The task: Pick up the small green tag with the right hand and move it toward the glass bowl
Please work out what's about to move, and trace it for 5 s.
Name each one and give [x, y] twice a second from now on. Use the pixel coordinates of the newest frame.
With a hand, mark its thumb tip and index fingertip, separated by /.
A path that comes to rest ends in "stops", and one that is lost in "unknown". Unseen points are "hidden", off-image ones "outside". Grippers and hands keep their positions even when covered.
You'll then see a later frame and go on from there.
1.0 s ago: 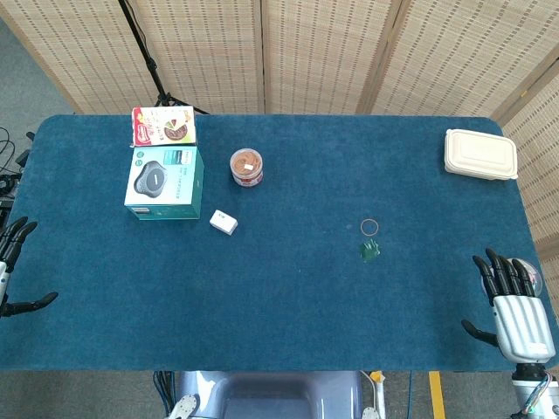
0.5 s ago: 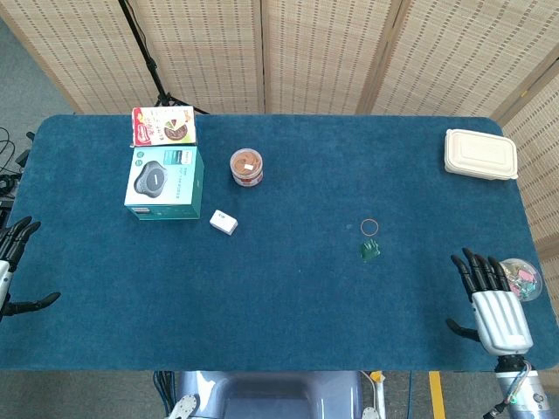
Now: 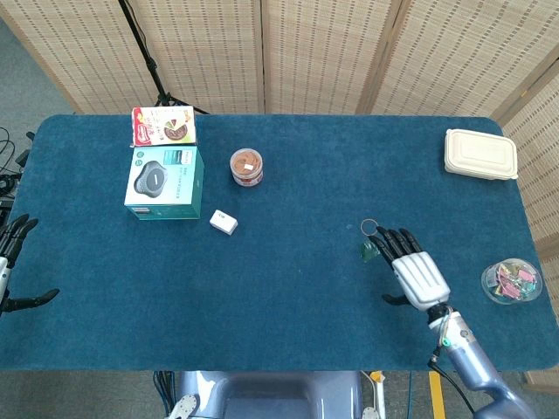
right robot hand: [383, 296]/[369, 237] [357, 271]/[339, 216] [350, 270]/[333, 218] [352, 267]/[335, 215] [357, 263]/[339, 213] [362, 259]/[343, 210] [366, 251]/[350, 210] [366, 248]/[354, 226] [366, 247]/[357, 234] [366, 246]/[359, 238] [366, 245]/[361, 239]

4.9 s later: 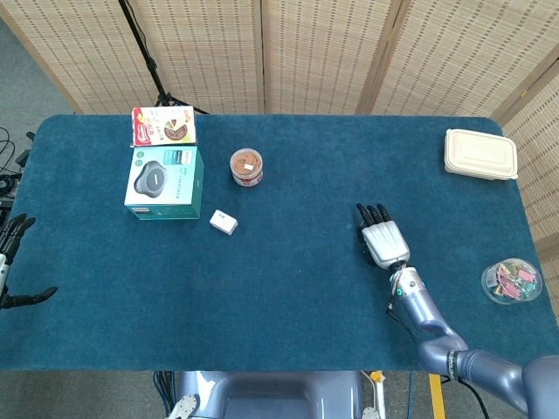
small green tag: hidden hidden hidden hidden hidden [372, 246] [374, 244] [378, 241] [387, 234] [399, 223] [420, 229]
right robot hand: [366, 245]/[361, 239] [366, 244]/[363, 241] [367, 244]/[365, 242] [367, 244]/[366, 241] [367, 243]/[366, 241] [368, 242]/[367, 239] [372, 241]/[371, 237] [379, 238]/[377, 234] [389, 232]/[388, 227] [402, 222]/[401, 217] [424, 227]/[427, 196]

